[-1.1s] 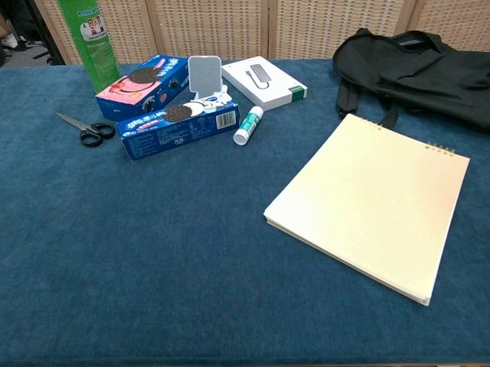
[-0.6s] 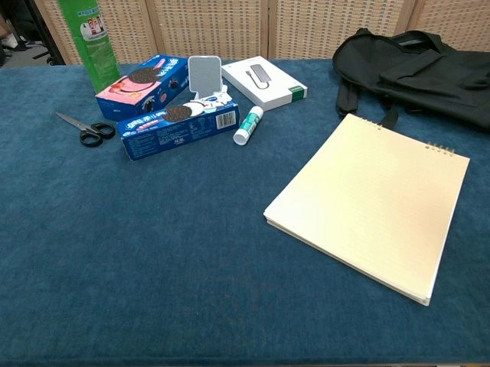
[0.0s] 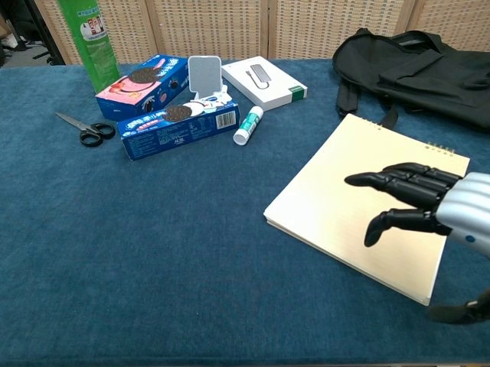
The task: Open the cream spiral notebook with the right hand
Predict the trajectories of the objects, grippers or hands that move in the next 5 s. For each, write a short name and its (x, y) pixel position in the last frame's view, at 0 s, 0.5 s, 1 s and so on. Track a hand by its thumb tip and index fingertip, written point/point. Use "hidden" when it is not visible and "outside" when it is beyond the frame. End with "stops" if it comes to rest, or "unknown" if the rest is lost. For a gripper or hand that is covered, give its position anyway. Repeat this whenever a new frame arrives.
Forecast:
cream spiral notebook: (377, 202) (377, 202) (377, 200) (375, 197) (374, 194) (372, 194) (371, 195) (368, 200) (363, 209) (359, 217) (364, 167)
black and silver robot hand: (430, 313)/(368, 244) (415, 310)/(360, 254) (419, 303)/(370, 252) (415, 291)/(377, 252) (409, 280)/(392, 260) (403, 270)/(403, 258) (396, 259)/(405, 252) (391, 261)/(400, 254) (381, 258)/(390, 252) (368, 251)/(377, 246) (421, 92)/(425, 80)

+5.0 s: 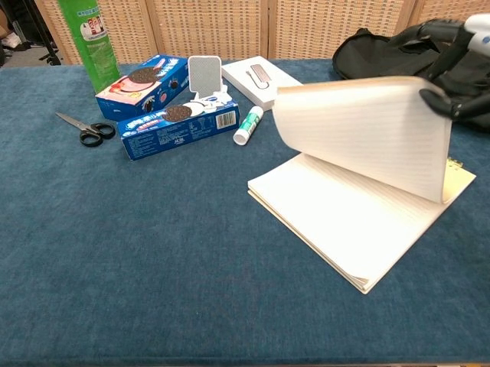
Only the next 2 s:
cream spiral notebook: (364, 167) (388, 144) (387, 163) (384, 168) (384, 168)

